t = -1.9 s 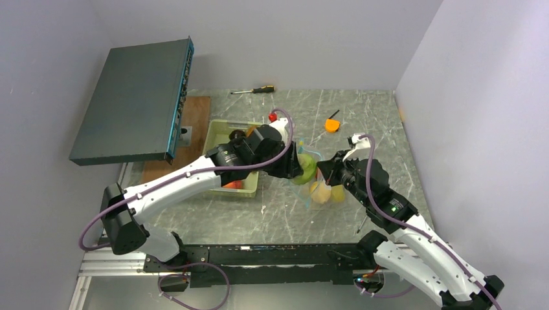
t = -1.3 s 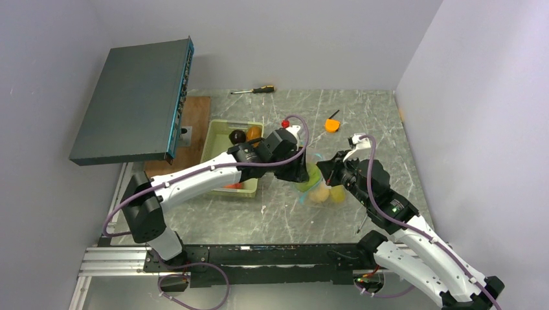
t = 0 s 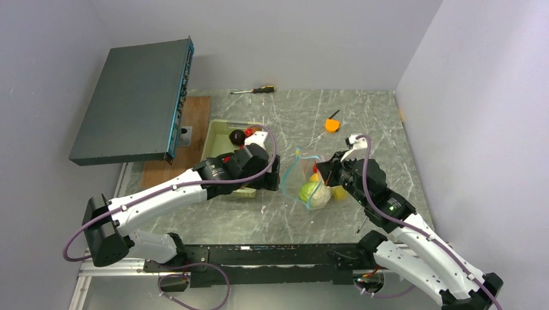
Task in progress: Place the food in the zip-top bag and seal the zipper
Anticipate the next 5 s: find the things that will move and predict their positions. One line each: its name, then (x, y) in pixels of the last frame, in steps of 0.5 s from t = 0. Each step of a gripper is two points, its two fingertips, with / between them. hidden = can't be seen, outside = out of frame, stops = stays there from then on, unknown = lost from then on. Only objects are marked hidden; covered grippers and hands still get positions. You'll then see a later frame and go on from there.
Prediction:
orange peach: hidden (232, 182) (232, 182) (232, 182) (234, 182) (239, 180) (240, 180) (240, 181) (243, 176) (267, 159) (293, 174)
robot's left gripper: (254, 177)/(278, 181) (225, 176)/(251, 177) (223, 178)/(243, 179) (222, 182)/(238, 184) (225, 177)/(238, 178) (230, 166)/(240, 167) (228, 172)/(252, 175) (231, 179)/(250, 181) (230, 174)/(246, 176) (257, 161)/(272, 163) (282, 173)/(296, 176)

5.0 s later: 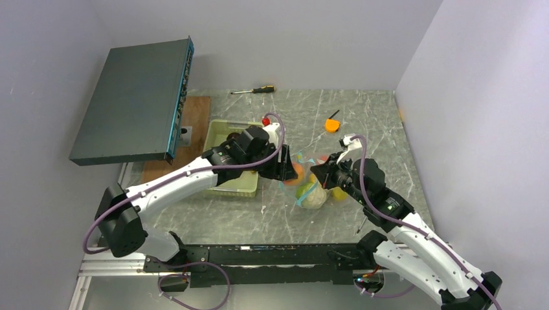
green cabbage: (311, 195) (311, 196) (311, 196) (312, 196) (314, 196) (316, 196) (316, 195) (316, 194) (320, 185) (318, 184) (312, 190)
orange peach: (293, 174) (298, 179) (299, 181) (290, 188) (292, 191) (294, 194) (296, 195) (294, 191) (312, 181) (311, 182) (302, 186)
round yellow fruit: (317, 181) (316, 181) hidden (314, 180) (313, 179) (313, 178) (312, 177) (313, 177) (304, 177) (300, 175) (297, 179)
small red fruit: (321, 164) (321, 164) (321, 164) (319, 163) (317, 163) (314, 162) (313, 162) (315, 161) (296, 157) (293, 159) (289, 166)
robot's left gripper: (282, 173)/(296, 176) (288, 178)/(302, 181) (292, 174)/(309, 178) (286, 167)/(307, 171) (275, 184)/(284, 186) (277, 189)/(284, 190) (278, 178)/(289, 179) (288, 175)/(288, 175) (294, 169)/(294, 169) (286, 163)/(286, 163) (285, 171)/(285, 171)
robot's right gripper: (312, 167)/(312, 167) (311, 167)/(312, 167) (312, 167)/(312, 167) (312, 168)/(312, 167) (311, 168)/(311, 168) (311, 168)/(311, 168) (311, 168)/(311, 168) (311, 168)/(311, 168) (324, 145)/(324, 145) (325, 146)/(325, 146) (315, 155)/(316, 155)

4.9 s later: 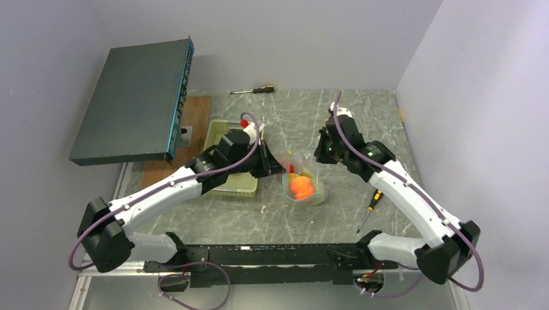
clear zip-top bag: (305, 177) (307, 171) (305, 172) (317, 170) (317, 173) (315, 174) (314, 174) (314, 174) (314, 175) (312, 175) (310, 177)
green cabbage: (311, 191) (315, 183) (312, 185) (327, 183) (324, 187) (323, 188) (322, 188) (322, 188) stops
orange peach: (302, 187) (306, 181) (305, 182) (306, 177) (304, 180) (302, 180) (301, 180) (301, 181) (300, 181) (299, 181) (296, 184)
red apple: hidden hidden hidden hidden (232, 161) hidden (232, 164) (230, 163) (229, 163) (226, 156) (240, 152)
round yellow fruit: (297, 180) (297, 173) (293, 175) (318, 167) (317, 170) (317, 170) (316, 170) (316, 170) (316, 170) (315, 170) (311, 171)
small red fruit: (289, 167) (290, 158) (286, 158) (318, 153) (321, 157) (321, 158) (321, 158) (321, 158) (321, 158) (320, 158) (316, 160)
robot's left gripper: (285, 170)/(285, 170) (286, 165)/(286, 165) (284, 166)/(284, 166) (264, 167)/(279, 167) (235, 172)/(256, 172) (219, 179)/(242, 179) (213, 164)/(236, 167) (220, 161)/(239, 165) (221, 162)/(238, 165) (217, 155)/(235, 157) (227, 155)/(244, 156)
robot's right gripper: (316, 153)/(316, 153) (323, 144)/(323, 144) (322, 147)/(322, 147) (328, 148)/(328, 148) (329, 152)/(330, 152) (321, 152)/(321, 152) (319, 153)/(319, 153) (319, 155)/(319, 155) (318, 155)/(318, 155) (316, 156)/(316, 155) (312, 157)/(312, 157)

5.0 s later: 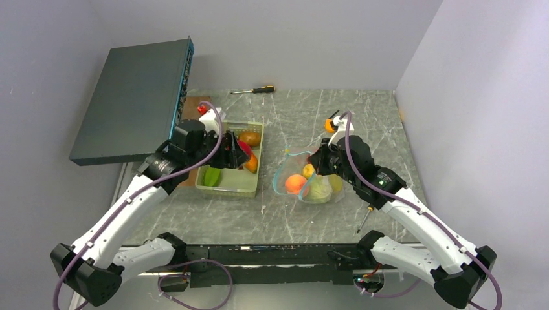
clear zip-top bag: (310, 177) (301, 181) (298, 182) stops
green cabbage: (317, 189) (307, 193) (305, 193) stops
orange peach: (296, 184) (286, 188) (285, 193) (282, 190) (279, 188) (278, 187) (281, 191) stops
red apple: (242, 152) (291, 166) stops
yellow lemon: (335, 182) (321, 183) (319, 184) stops
round yellow fruit: (311, 171) (299, 176) (298, 178) (296, 179) (294, 179) hidden (293, 178) stops
small red fruit: (316, 160) (297, 161) hidden hidden hidden hidden hidden hidden hidden hidden hidden
robot's left gripper: (232, 156)/(248, 157) (279, 172)/(293, 176) (281, 175)/(297, 179) (283, 183)/(299, 188) (279, 172)/(296, 175) (276, 167)/(300, 171) (256, 168)/(280, 173) (219, 173)/(247, 175) (205, 177)/(231, 180) (201, 178)/(224, 185) (205, 180)/(222, 184)
robot's right gripper: (310, 158)/(310, 158) (300, 160)/(300, 160) stops

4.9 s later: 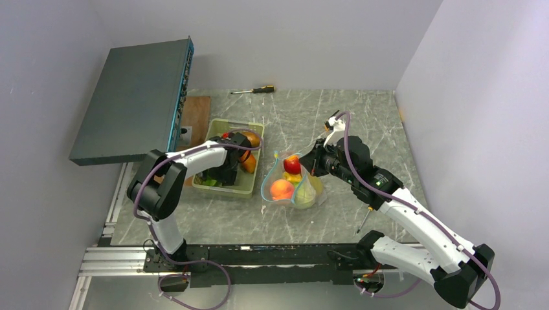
orange peach: (281, 190) (281, 190) (281, 190) (282, 190) (283, 190) (283, 191) (281, 191) (281, 191) (284, 193) (295, 191) (301, 194)
green starfruit: (212, 177) (214, 177) hidden (254, 169) (272, 170) (288, 172) (295, 179) (299, 185) (300, 185) (307, 181) (309, 184)
round yellow fruit: (293, 178) (293, 178) (293, 178) (293, 178) (293, 178) hidden (292, 178) (291, 178) (291, 179) (290, 182) (286, 188)
robot's left gripper: (203, 180)/(222, 184) (210, 182)/(222, 184) (214, 173)/(226, 174) (238, 176)/(247, 177) (277, 189)/(284, 193) (281, 185)/(289, 188) (280, 180)/(294, 185) (262, 177)/(274, 180) (266, 182)/(272, 183) (281, 181)/(281, 181) (286, 183)/(286, 183)

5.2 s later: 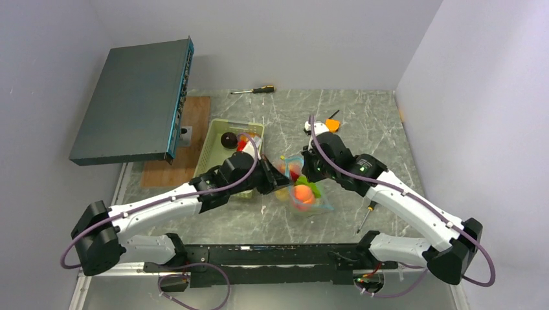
green cabbage: (305, 202) (296, 215) (297, 211) (301, 202) (298, 207) stops
orange peach: (303, 196) (295, 201) (295, 203) (297, 203) (302, 200) (302, 205) (303, 206) (303, 208) (304, 209) (302, 204) (296, 194)
red apple: (290, 170) (284, 181) (282, 177) (280, 170) (275, 171) (279, 176) stops
green starfruit: (309, 187) (304, 192) (301, 191) (300, 187) (302, 186) (300, 189) (300, 190) (300, 191) (299, 193) (300, 192) (307, 197)
round yellow fruit: (283, 192) (274, 204) (277, 200) (286, 192) (274, 200) stops
robot's left gripper: (292, 181)/(292, 181) (288, 183)/(288, 183) (289, 174)/(289, 174) (282, 196)/(282, 196) (287, 185)/(287, 185) stops
robot's right gripper: (303, 170)/(303, 170) (300, 171)/(301, 171) (298, 166)/(298, 166) (297, 168)/(297, 168) (300, 159)/(300, 159) (302, 163)/(311, 159) (293, 190)/(299, 184) (296, 207)/(308, 198) (297, 211)/(315, 197) (298, 198)/(307, 192) (286, 191)/(305, 182)

